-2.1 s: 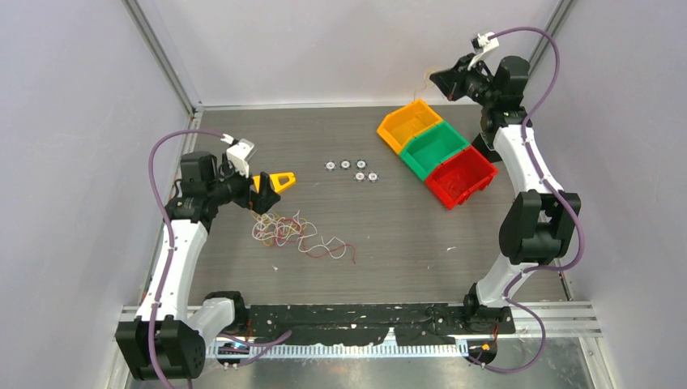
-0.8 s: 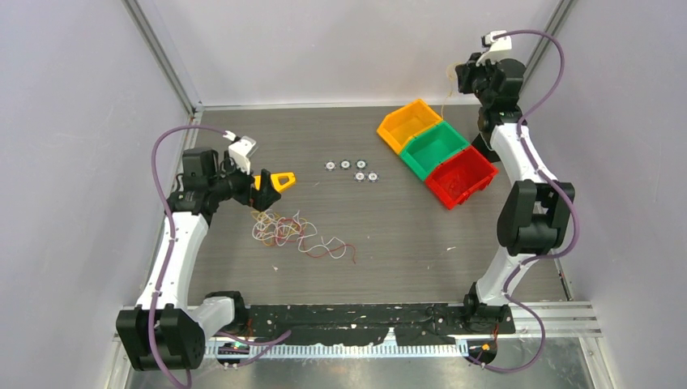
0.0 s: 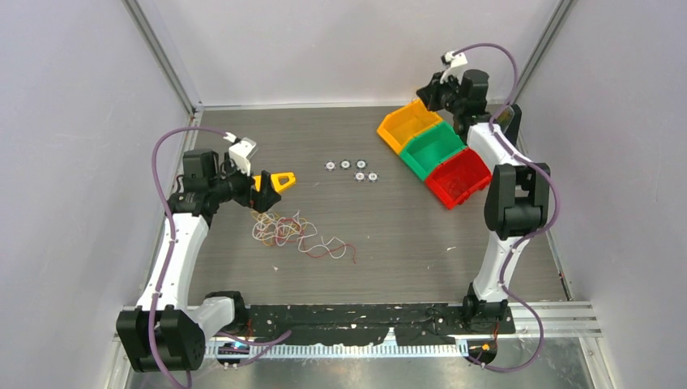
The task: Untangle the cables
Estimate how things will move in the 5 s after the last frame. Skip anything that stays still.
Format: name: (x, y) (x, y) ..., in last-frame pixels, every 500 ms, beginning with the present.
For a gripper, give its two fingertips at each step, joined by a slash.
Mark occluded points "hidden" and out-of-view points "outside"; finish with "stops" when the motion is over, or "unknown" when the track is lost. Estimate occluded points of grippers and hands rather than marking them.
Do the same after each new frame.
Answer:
yellow cable: (418, 110) (410, 119) (400, 116) (406, 121) (411, 125) stops
yellow cable: (276, 228) (276, 228) (276, 228) (276, 228) (276, 228) (276, 228) (276, 228) (276, 228) (276, 228) (274, 227) (261, 194)
white cable: (273, 228) (273, 228) (273, 228) (273, 228) (273, 228) (273, 228) (273, 228) (273, 228) (273, 228) (272, 227) (266, 205)
white cable: (292, 229) (292, 229) (292, 229) (292, 229) (292, 229) (292, 229) (292, 229) (292, 229) (292, 229) (291, 229) (298, 214)
robot's left gripper: (256, 182)/(280, 196) (256, 184)/(280, 198) (256, 184)/(280, 198) (255, 184)/(279, 198) (254, 185)/(278, 199) (254, 187)/(278, 201) (251, 203)/(274, 211) (245, 213)/(258, 218) (250, 202)/(255, 216) (260, 216)/(261, 221) (248, 168)/(248, 169)
robot's right gripper: (419, 92)/(419, 92) (410, 112)/(411, 112) (394, 105)/(395, 105) (410, 110)/(410, 110) (413, 120)/(414, 120) (406, 116)/(410, 115) (403, 127)/(426, 120) (336, 187)/(349, 175) (302, 223)/(313, 211) (298, 239)/(308, 227) (314, 226)/(314, 226)

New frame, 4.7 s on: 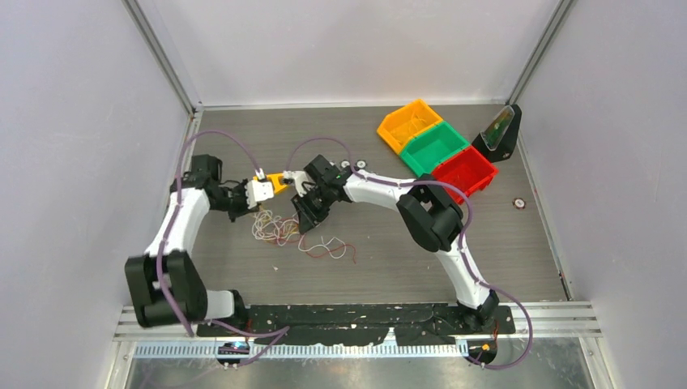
yellow cable: (273, 226) (245, 158) (214, 91) (272, 126) (302, 127) (292, 104) (251, 95) (234, 143) (279, 146) (264, 170) (276, 157)
white cable: (270, 227) (255, 178) (233, 128) (296, 164) (318, 184) (327, 188) (353, 186) (372, 173) (416, 132) (433, 141) (432, 154)
white cable: (290, 229) (308, 207) (331, 216) stops
white cable: (321, 245) (339, 246) (354, 250) stops
red cable: (303, 237) (316, 227) (332, 230) stops
robot's left gripper: (259, 209)/(259, 210) (224, 124)/(225, 124) (188, 55)/(189, 55) (257, 90)/(258, 91) (298, 94)/(298, 94) (255, 49)/(256, 50) (181, 14)/(182, 14) (218, 82)/(219, 82) (253, 118)/(253, 119) (257, 125)/(257, 125) (262, 129)/(262, 129)
robot's right gripper: (301, 232)/(304, 229) (341, 219)/(341, 219) (353, 225)/(359, 217) (343, 159)/(353, 135) (300, 165)/(304, 148) (323, 183)/(324, 181) (345, 184)/(346, 182) (361, 169)/(361, 168) (406, 110)/(406, 109) (419, 129)/(420, 128) (422, 145)/(431, 129)

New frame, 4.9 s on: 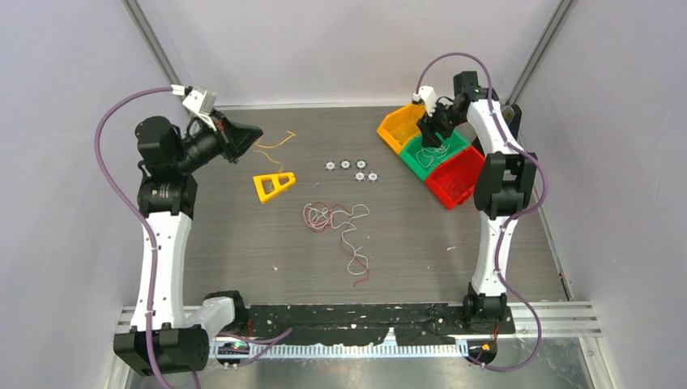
yellow cable: (275, 158) (290, 151) (305, 145) (313, 140) (320, 135) (323, 124) (368, 106) (392, 116) (411, 120) stops
robot's left gripper: (261, 129)/(261, 129) (284, 126)/(285, 126) (297, 101)/(297, 101) (295, 99)/(296, 99) (305, 137)/(306, 137) (324, 142)/(329, 148) (279, 127)/(299, 142) (275, 133)/(297, 148) (272, 138)/(294, 150) (272, 142)/(293, 153) (271, 157)/(292, 168)
robot's right gripper: (423, 145)/(431, 131) (401, 118)/(416, 97) (315, 148)/(320, 120) (301, 145)/(302, 144) (324, 106)/(324, 106) (324, 90)/(324, 90) (364, 75)/(365, 75) (394, 95)/(395, 95) (410, 99)/(411, 99) (429, 104)/(430, 104) (403, 130)/(421, 120)

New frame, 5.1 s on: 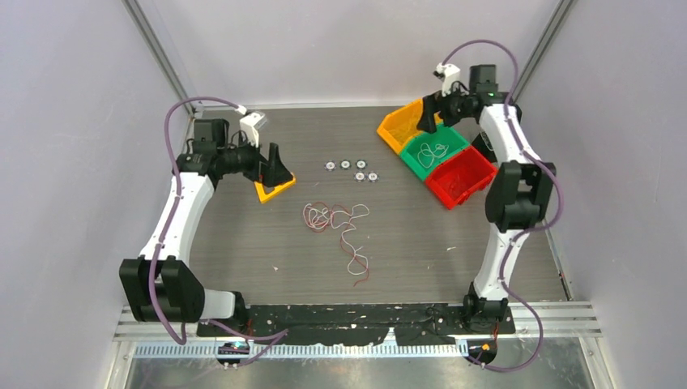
white cable: (333, 216) (333, 216) (333, 216) (333, 204) (329, 169) (330, 131) (346, 102) (334, 122) (335, 131) (334, 135) (338, 145)
white cable: (354, 250) (354, 250) (354, 250) (355, 247) (352, 236) (351, 228) (368, 226) stops
red cable: (334, 231) (334, 231) (334, 231) (337, 225) (341, 203) (341, 170) (357, 144) (350, 168) (350, 180) (345, 190) (346, 196)
robot's left gripper: (273, 166)/(294, 176) (298, 202)/(307, 205) (302, 210)/(310, 210) (277, 177)/(295, 188) (322, 147)/(336, 171) (303, 212)/(307, 216) (304, 156)/(320, 181) (342, 134)/(350, 147) (321, 112)/(333, 131) (337, 136)/(342, 145) (341, 142)/(341, 143)
robot's right gripper: (418, 127)/(438, 116) (393, 182)/(406, 169) (342, 220)/(348, 204) (342, 199)/(343, 198) (320, 150)/(320, 149) (360, 38)/(360, 37) (355, 55)/(355, 54) (338, 85)/(338, 84) (338, 96)/(338, 95) stops

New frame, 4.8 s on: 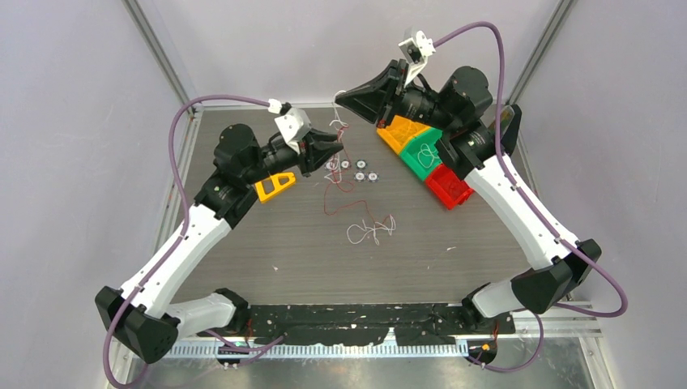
white cable: (336, 140) (343, 156) (359, 114) (355, 110) (373, 72) (388, 69) (418, 74) (408, 114) (448, 137) (444, 138) (442, 144)
red cable: (347, 191) (344, 208) (359, 185) (353, 187) (336, 193) (317, 207) (311, 224) (317, 226) stops
robot's left gripper: (340, 138)/(344, 144) (332, 185)/(333, 187) (308, 201)/(315, 213) (338, 142)/(357, 168) (326, 198)/(326, 198) (288, 221)/(288, 221) (271, 227)/(274, 229) (267, 191)/(288, 211) stops
robot's right gripper: (337, 98)/(337, 97) (345, 79)/(345, 78) (364, 54)/(365, 54) (360, 55)/(361, 55) (396, 2)/(397, 2) outside outside (432, 71)/(433, 70) (446, 88)/(447, 88) (442, 96)/(443, 96) (436, 112)/(436, 112)

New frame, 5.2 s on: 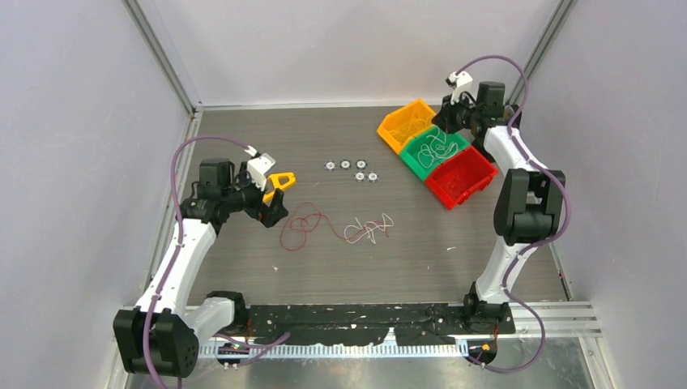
robot's left gripper: (266, 192)/(288, 211) (264, 193)/(286, 212) (264, 192)/(286, 211) (264, 191)/(286, 210) (265, 201)/(286, 218) (269, 208)/(290, 222) stops
robot's right gripper: (432, 121)/(433, 121) (436, 145)/(437, 145) (428, 153)/(429, 152) (428, 154)/(439, 145) (416, 151)/(434, 133) (368, 207)/(378, 187) (418, 136)/(432, 130) (416, 141)/(426, 137) (428, 144)/(429, 144) (439, 157)/(440, 156) (428, 153)/(444, 142)

